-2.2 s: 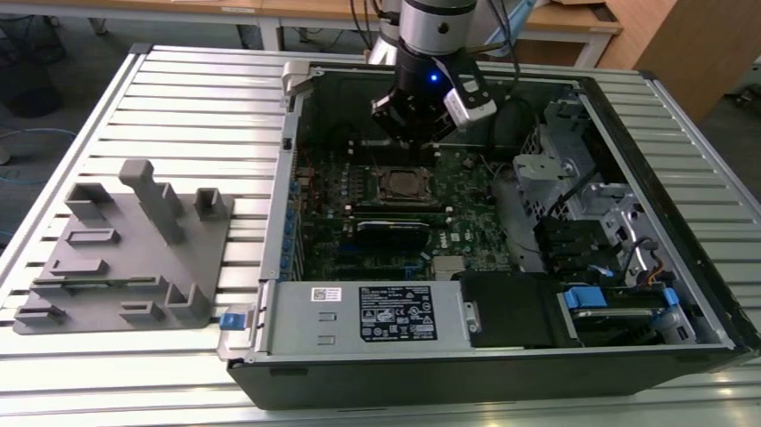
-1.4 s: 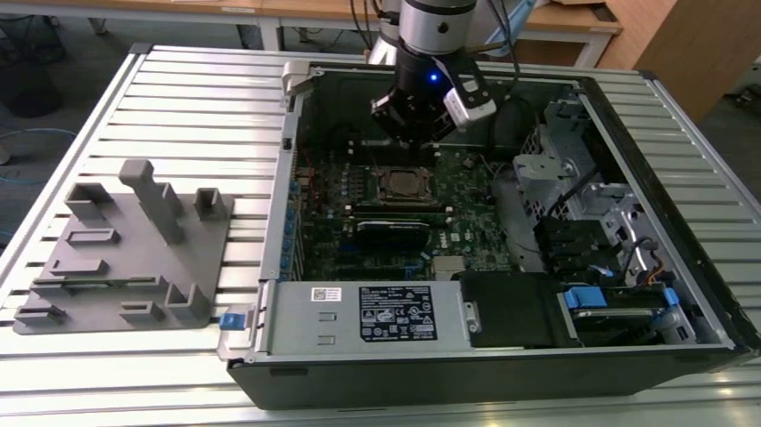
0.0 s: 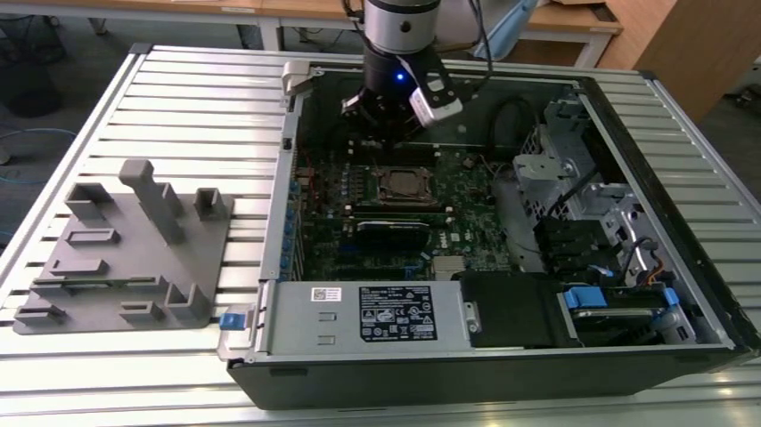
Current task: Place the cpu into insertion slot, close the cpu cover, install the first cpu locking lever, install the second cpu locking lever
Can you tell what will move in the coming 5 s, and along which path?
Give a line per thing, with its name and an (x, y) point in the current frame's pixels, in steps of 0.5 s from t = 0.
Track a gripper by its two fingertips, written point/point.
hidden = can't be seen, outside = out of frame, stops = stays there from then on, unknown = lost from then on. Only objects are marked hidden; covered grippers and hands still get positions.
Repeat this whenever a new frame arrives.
gripper: (386, 172)/(386, 172) (377, 173)/(376, 173) (372, 173)/(372, 173) (373, 169)/(373, 169) (369, 168)/(369, 168) (364, 168)/(364, 168) (364, 166)/(364, 166) (362, 166)/(362, 166) stops

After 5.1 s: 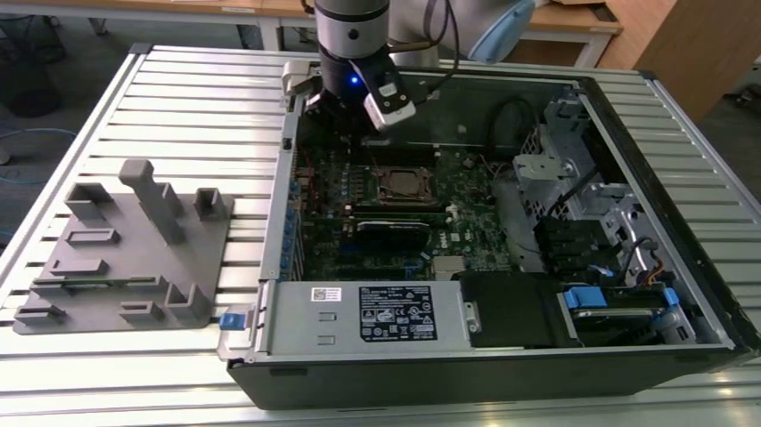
gripper: (357, 164)/(357, 165) (357, 162)/(357, 162) (357, 160)/(357, 160) (357, 160)/(357, 160) (357, 158)/(357, 158) (357, 158)/(357, 158) (357, 157)/(357, 158) (358, 157)/(358, 157) (361, 156)/(361, 156) (367, 156)/(366, 156) (372, 156)/(371, 156)

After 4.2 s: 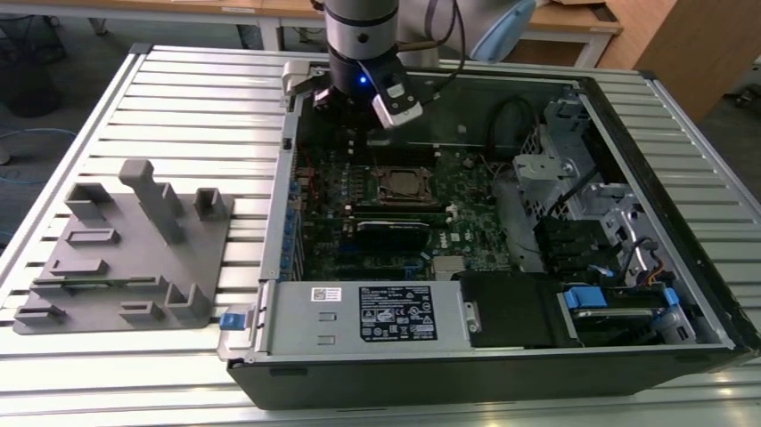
metal CPU locking lever: (373, 157) (376, 155) (378, 154) (390, 156) (398, 158) stops
gripper: (363, 156)/(363, 156) (369, 156)/(369, 156) (373, 156)/(373, 156) (376, 156)/(376, 156) (376, 156)/(376, 156) (377, 156)/(376, 156) (379, 156)/(378, 156) (384, 157)/(383, 157) stops

